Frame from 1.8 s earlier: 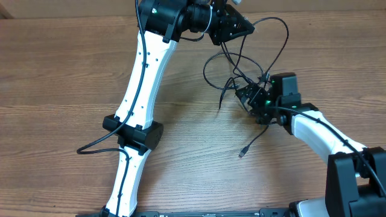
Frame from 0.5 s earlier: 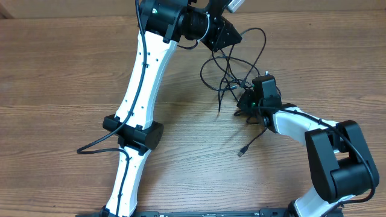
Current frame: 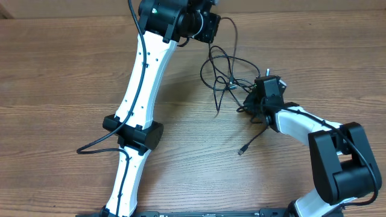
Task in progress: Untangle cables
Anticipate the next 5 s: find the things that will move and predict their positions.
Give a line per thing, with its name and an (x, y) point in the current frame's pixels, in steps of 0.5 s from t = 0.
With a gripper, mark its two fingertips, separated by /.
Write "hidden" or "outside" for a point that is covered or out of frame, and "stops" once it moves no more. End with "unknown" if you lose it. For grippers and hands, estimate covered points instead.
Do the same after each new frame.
thin black cable: (236, 81) (220, 77) (208, 83) (196, 89) (188, 87) (185, 86) stops
black cable with silver plugs: (226, 72) (220, 66) (212, 67) (204, 68) stops
robot's left gripper: (210, 29)/(210, 29) (146, 25)/(146, 25) (111, 33)/(111, 33) (121, 47)/(122, 47) (112, 54)/(138, 44) (150, 48)/(164, 44) (187, 64)/(197, 62) (217, 85)/(223, 84) (213, 85)/(221, 84) (213, 86)/(218, 85) (213, 88)/(219, 87)
robot's right gripper: (255, 101)/(255, 101) (265, 101)/(265, 101) (266, 100)/(266, 100) (263, 96)/(268, 101) (258, 90)/(269, 102) (257, 89)/(270, 103) stops

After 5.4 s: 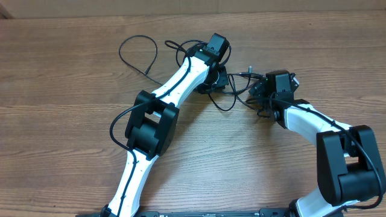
thin black cable: (184, 86) (184, 86) (183, 86) (180, 85) (176, 83) (173, 82) (168, 78) (164, 71) (163, 72) stops
black cable with silver plugs: (204, 68) (208, 68) (218, 68) (224, 63) (224, 56) (218, 52) (212, 42) (208, 33) (204, 34) (204, 36) (209, 42)
short black cable: (234, 92) (233, 92) (232, 92) (230, 92) (228, 92) stops
robot's left gripper: (214, 88)/(220, 87) (217, 89)/(218, 88) (224, 88)/(224, 88) (220, 54)/(220, 54) (214, 28)/(214, 28) (197, 23)/(197, 23) outside outside outside outside outside
robot's right gripper: (256, 88)/(270, 103) (255, 88)/(270, 103) (251, 87)/(269, 102) (242, 88)/(261, 101) (226, 96)/(240, 102) (231, 91)/(240, 94) (231, 89)/(241, 93) (235, 94)/(247, 100) (233, 93)/(248, 102) (222, 76)/(231, 75) (225, 58)/(241, 61)

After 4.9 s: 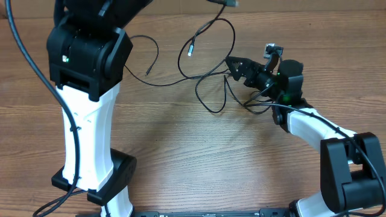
thin black cable: (162, 74) (162, 73) (162, 69) (163, 64) (160, 68) (157, 72) (151, 71) (144, 71) stops
black cable with silver plugs: (208, 42) (216, 41) (219, 44) (222, 47) (205, 55) (189, 56) (175, 56) (161, 61) (156, 61) stops
short black cable: (226, 92) (226, 92) (226, 92) (226, 92) (226, 93) (226, 93) (226, 93) (226, 90) (221, 78) (217, 76) (213, 78)
robot's right gripper: (227, 59)/(243, 63) (232, 59)/(242, 63) (276, 82)/(282, 88) (266, 83)/(282, 102) (238, 73)/(255, 81) (219, 81)/(233, 82) (204, 77)/(227, 74) (198, 82)/(221, 78) (193, 76)/(207, 68) (182, 85)/(194, 84) (163, 89)/(177, 89)

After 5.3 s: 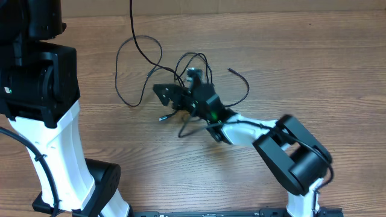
thin black cable: (142, 71) (142, 71) (144, 74) (166, 84) (198, 88) (214, 93) (217, 94) stops
black cable with silver plugs: (156, 63) (156, 63) (158, 59) (192, 48) (222, 41) (202, 42) (161, 50) (137, 61) (144, 74) (154, 75) (154, 75)
short black cable: (211, 78) (211, 78) (211, 78) (205, 68) (222, 70) (230, 72) stops
robot's left gripper: outside outside outside outside outside outside outside outside outside (45, 69)/(45, 68) (45, 95)/(46, 94)
robot's right gripper: (154, 86)/(170, 88) (144, 77)/(160, 79) (154, 86)/(154, 86) (207, 86)/(207, 86) (249, 92)/(249, 92) (272, 98)/(272, 98) (276, 99)/(276, 99) stops

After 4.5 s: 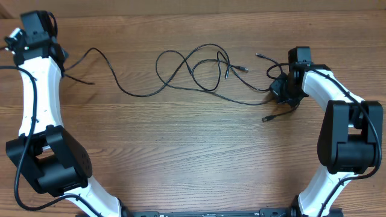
black cable with silver plugs: (154, 75) (154, 75) (150, 77) (145, 78) (138, 80) stops
robot's left gripper: (45, 69)/(45, 68) (45, 95)/(46, 94) (29, 100)/(54, 82) (99, 57)/(121, 57) (149, 63)/(165, 70) (164, 73)/(177, 82) (168, 76)/(174, 80) (169, 77)/(172, 79) (167, 76)/(174, 80) (168, 78)/(174, 81) (171, 78)/(171, 78)

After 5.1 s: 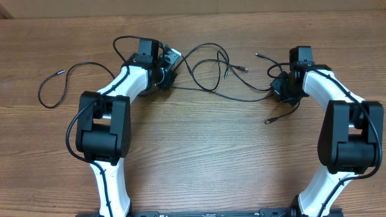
thin black cable: (217, 94) (217, 93) (216, 91) (215, 84) (214, 79) (214, 77) (214, 80) (214, 83) (214, 89) (214, 99) (214, 105)
black cable with silver plugs: (136, 81) (123, 51) (107, 46) (114, 61) (128, 68) (136, 69) (136, 69) (136, 69) (136, 65) (138, 55) (139, 48)
short black cable: (230, 72) (219, 63) (206, 50) (206, 44) (210, 43) (210, 43) (210, 45) (211, 47) (212, 51) (215, 57) (217, 61)
robot's left gripper: (171, 78)/(171, 78) (145, 9)/(145, 9) (90, 29)/(90, 29) (135, 44)/(135, 44) (165, 50)/(165, 50) (167, 52)/(167, 52) (167, 52)/(167, 52) (165, 52)/(165, 52) (165, 47)/(165, 47) (164, 28)/(164, 28) (108, 4)/(108, 4)
robot's right gripper: (276, 94)/(278, 96) (276, 93)/(278, 95) (276, 93)/(278, 95) (240, 79)/(250, 85) (224, 68)/(236, 72) (202, 63)/(223, 64) (212, 62)/(218, 63) (216, 68)/(216, 68) (219, 87)/(219, 87) (234, 109)/(234, 109) (242, 110)/(242, 110)

